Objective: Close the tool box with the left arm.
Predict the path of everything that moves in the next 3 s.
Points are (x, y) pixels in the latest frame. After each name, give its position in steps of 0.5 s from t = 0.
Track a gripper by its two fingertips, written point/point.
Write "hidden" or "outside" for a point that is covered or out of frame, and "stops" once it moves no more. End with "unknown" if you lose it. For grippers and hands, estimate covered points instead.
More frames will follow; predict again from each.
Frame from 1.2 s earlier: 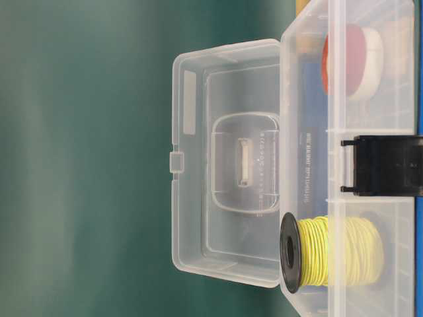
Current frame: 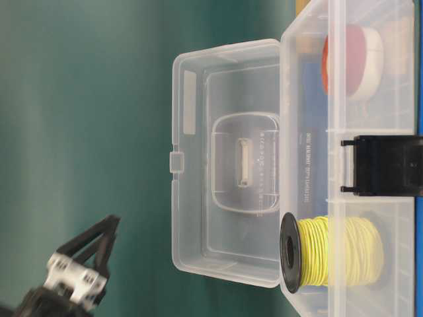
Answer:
translucent plastic toolbox lid: (226, 163) (226, 163) (225, 163) (216, 163) (213, 163) (235, 163) (271, 162)
black robot gripper: (119, 219)/(114, 216) (171, 200)/(166, 196) (201, 189)/(196, 184) (175, 187)/(169, 182) (189, 225)/(176, 210) outside outside

